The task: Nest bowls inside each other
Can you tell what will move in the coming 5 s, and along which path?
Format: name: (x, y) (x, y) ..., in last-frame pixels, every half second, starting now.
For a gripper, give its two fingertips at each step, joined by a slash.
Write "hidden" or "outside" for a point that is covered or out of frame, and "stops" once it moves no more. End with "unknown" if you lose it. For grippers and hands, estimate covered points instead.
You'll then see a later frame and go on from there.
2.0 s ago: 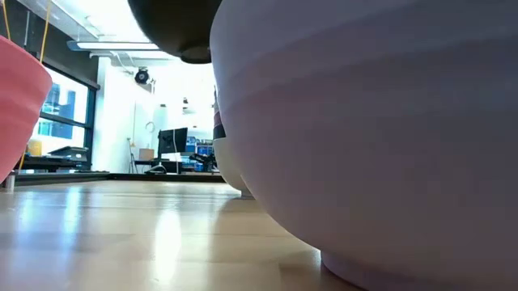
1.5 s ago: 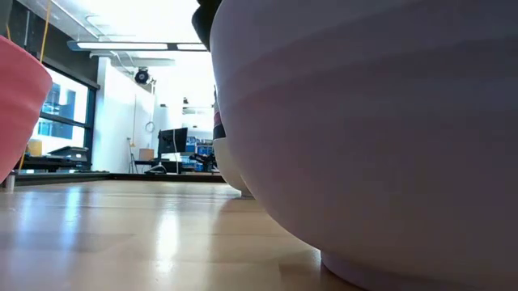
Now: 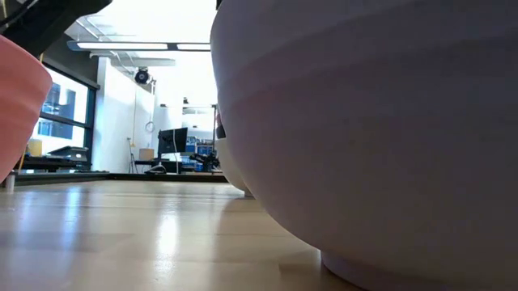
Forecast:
left gripper: (229, 79)/(237, 78) (228, 62)/(241, 61) (227, 46)/(246, 44) (222, 23)/(245, 21) outside outside outside outside outside outside outside

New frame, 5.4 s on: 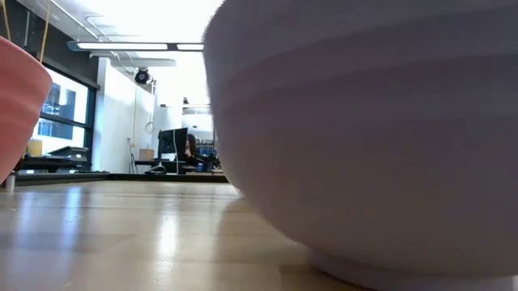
lilac bowl: (382, 126) (383, 96) (383, 67) (362, 43) (325, 24) (291, 11) (277, 27) (278, 55) (286, 63) stops
dark olive bowl: hidden hidden (270, 82) (270, 82) (270, 82) (270, 82) (270, 82) (274, 81) (286, 77) (284, 73) (284, 71)
blue bowl: hidden hidden (270, 98) (270, 98) (270, 98) (270, 98) (270, 98) (274, 97) (286, 95) (284, 91) (284, 90)
dark green bowl: hidden hidden (270, 107) (270, 107) (270, 107) (270, 107) (270, 107) (274, 107) (286, 104) (284, 102) (284, 100)
beige bowl: hidden hidden (270, 119) (270, 119) (270, 119) (270, 119) (270, 119) (274, 118) (286, 116) stops
crimson bowl: hidden hidden (270, 133) (270, 133) (270, 133) (270, 133) (270, 133) (274, 132) (286, 130) stops
black bowl: hidden hidden (270, 148) (270, 148) (270, 148) (270, 148) (270, 148) (274, 148) (287, 147) stops
cream bowl: hidden hidden (270, 166) (270, 166) (270, 166) (270, 166) (270, 166) (274, 166) (287, 166) stops
right gripper: outside outside outside outside outside (331, 19)/(340, 23) (317, 41)/(326, 44) (315, 60)/(324, 63) (314, 63)/(324, 65) (309, 60)/(325, 62) (304, 45)/(328, 45)

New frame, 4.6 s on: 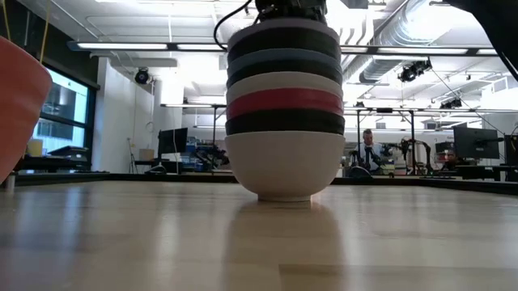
coral bowl: (10, 109) (10, 109) (10, 109) (10, 109) (10, 109) (12, 110) (20, 115) (68, 60) hidden hidden hidden
left gripper: outside outside outside outside (108, 26)/(40, 52) (104, 69)/(35, 92) (95, 85)/(55, 96) outside outside outside outside
right gripper: (308, 60)/(325, 61) (306, 39)/(329, 39) outside outside outside outside outside outside outside outside outside

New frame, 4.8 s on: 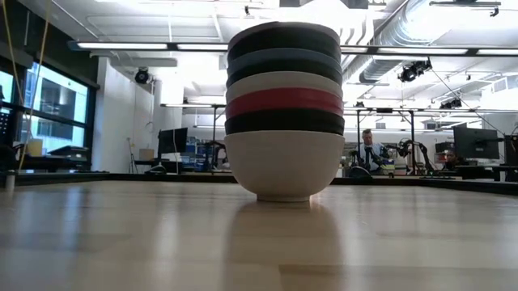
coral bowl: hidden hidden (288, 2) (278, 8) (281, 32) (280, 46) (274, 44) (276, 50) stops
left gripper: outside outside (244, 18)/(254, 13) (239, 20)/(248, 17) (243, 39)/(252, 37) (244, 51)/(253, 49) (241, 49)/(253, 47) (240, 49)/(269, 47) (245, 30)/(272, 28) outside outside
right gripper: outside (463, 0)/(469, 5) (457, 2)/(464, 24) (454, 5)/(460, 30) (455, 6)/(461, 32) (455, 8)/(461, 35) (455, 8)/(461, 35) (455, 9)/(461, 36) (455, 8)/(461, 34) (454, 4)/(460, 29) (447, 5)/(446, 35)

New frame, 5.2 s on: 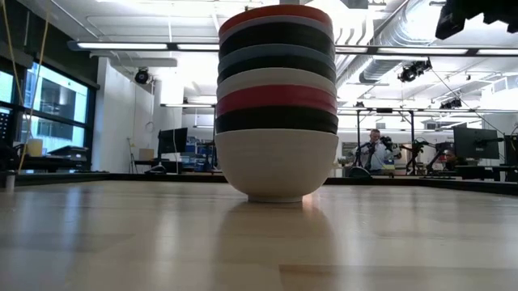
right gripper: (444, 6)/(439, 38) (423, 1)/(431, 33) (412, 0)/(443, 36) (418, 0)/(445, 38) (415, 1)/(443, 42) (415, 2)/(442, 43) (415, 2)/(442, 44) (415, 4)/(442, 46) (415, 9)/(440, 52) stops

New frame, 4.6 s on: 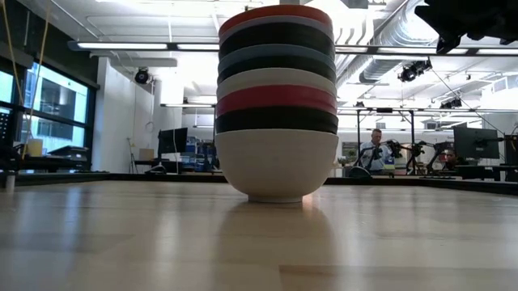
left gripper: outside outside (83, 8)/(74, 0) (86, 26)/(82, 12) (93, 56)/(95, 33) (99, 86)/(108, 53) (116, 81)/(134, 53) (120, 74)/(122, 35) (109, 44)/(96, 11) (106, 46)/(108, 8) (107, 70)/(130, 29)
right gripper: (414, 11)/(439, 53) (415, 12)/(439, 54) (416, 13)/(439, 55) (416, 12)/(439, 56) (417, 11)/(439, 56) (417, 11)/(439, 56) (415, 15)/(438, 59) (409, 37)/(435, 75) (407, 37)/(432, 78) (406, 39)/(431, 81) (406, 41)/(431, 83)

